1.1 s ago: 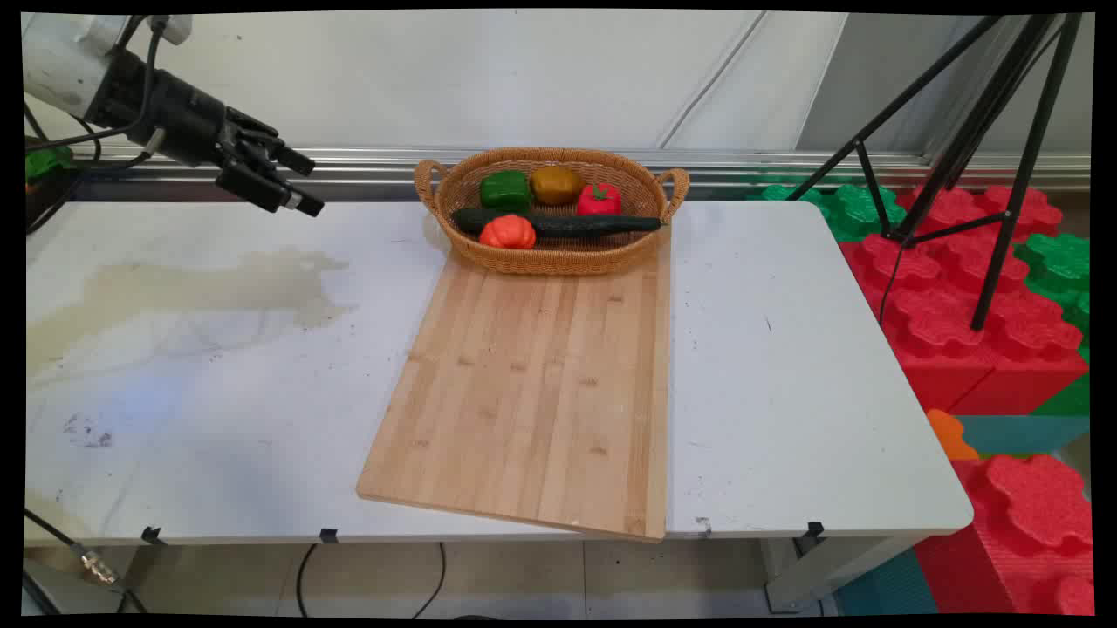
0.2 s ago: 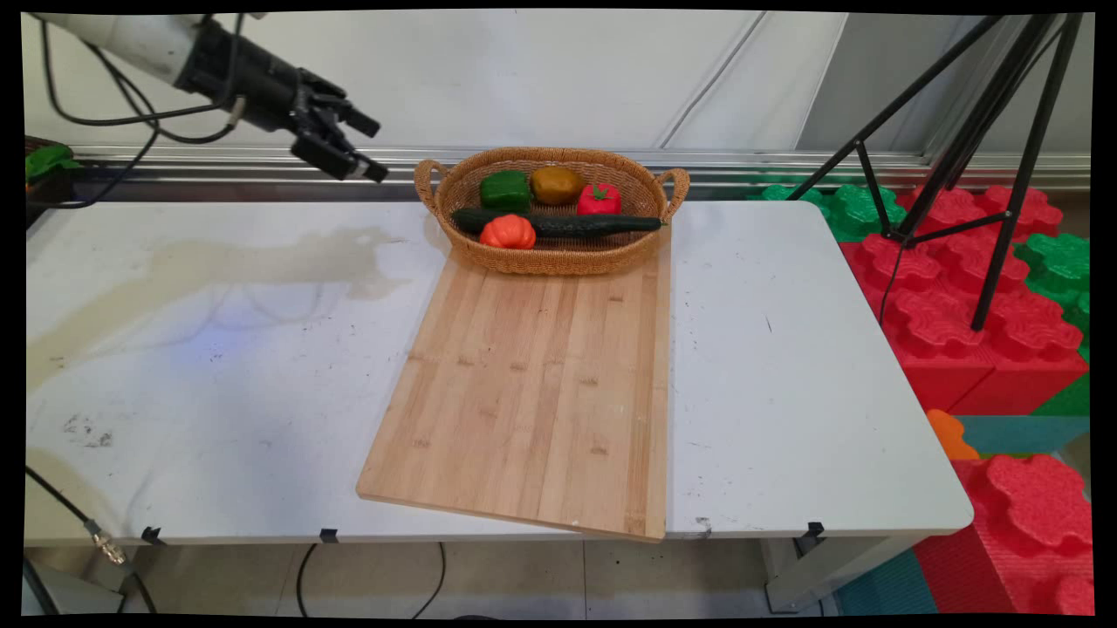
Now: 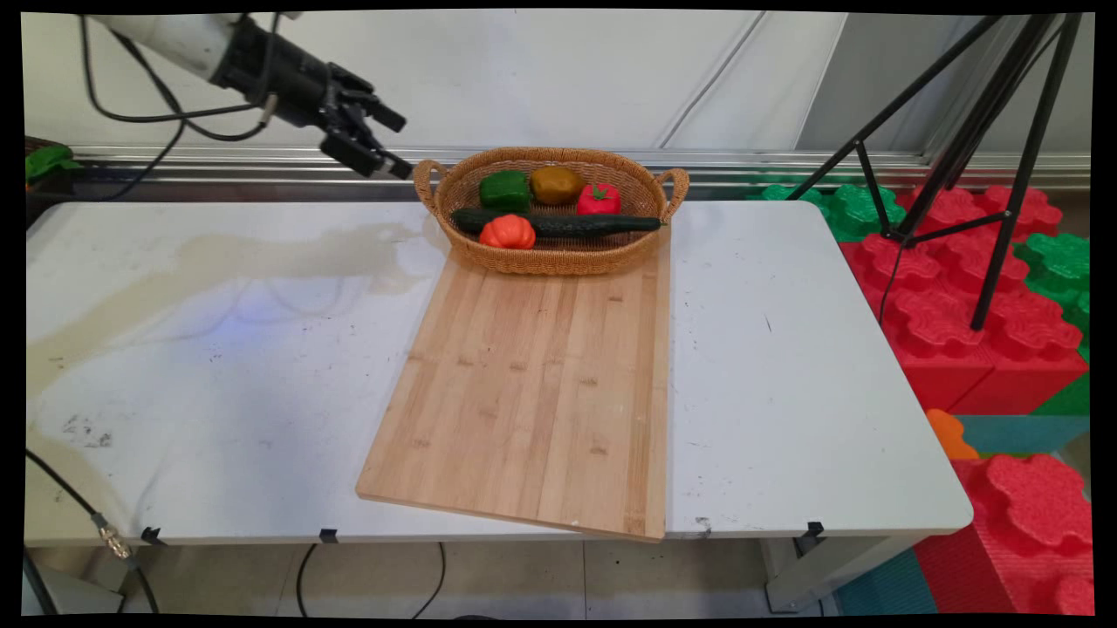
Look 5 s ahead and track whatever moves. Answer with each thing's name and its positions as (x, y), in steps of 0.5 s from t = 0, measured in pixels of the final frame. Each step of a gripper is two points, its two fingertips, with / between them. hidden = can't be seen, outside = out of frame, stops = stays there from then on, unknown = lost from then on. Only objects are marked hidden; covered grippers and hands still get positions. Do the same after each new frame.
dark green cucumber: (553, 223) (553, 223) (553, 223) (553, 223) (553, 223) (553, 223) (553, 223) (553, 218) (553, 194) (542, 169) (518, 170)
black robot gripper: (410, 173)/(403, 126) (463, 181)/(457, 132) (502, 199)/(499, 151) (521, 215)/(524, 170) (540, 232)/(550, 189) (556, 240)/(567, 203) (560, 235)/(567, 213) (560, 229)/(567, 208) (560, 202)/(565, 183) (549, 176)/(554, 158) (526, 177)/(531, 159)

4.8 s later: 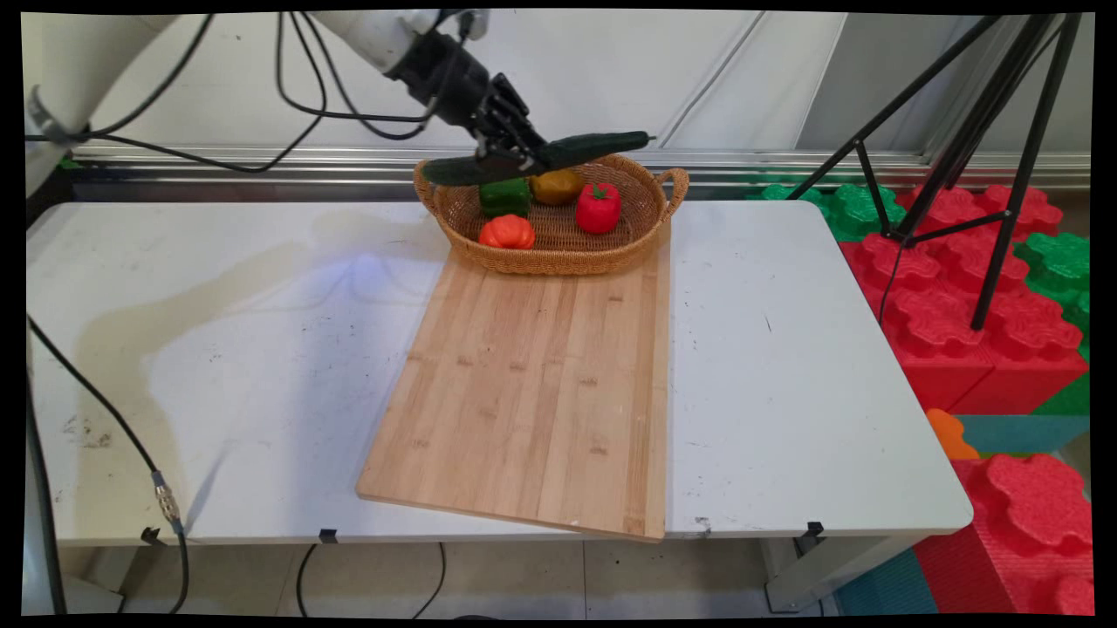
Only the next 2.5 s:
dark green cucumber: (532, 159) (497, 187) (463, 215) (458, 259) (465, 297) (480, 314)
black robot gripper: (539, 166)/(545, 148) (505, 195)/(511, 176) (471, 223)/(477, 204) (468, 269)/(474, 249) (475, 307)/(481, 286) (490, 324)/(496, 304)

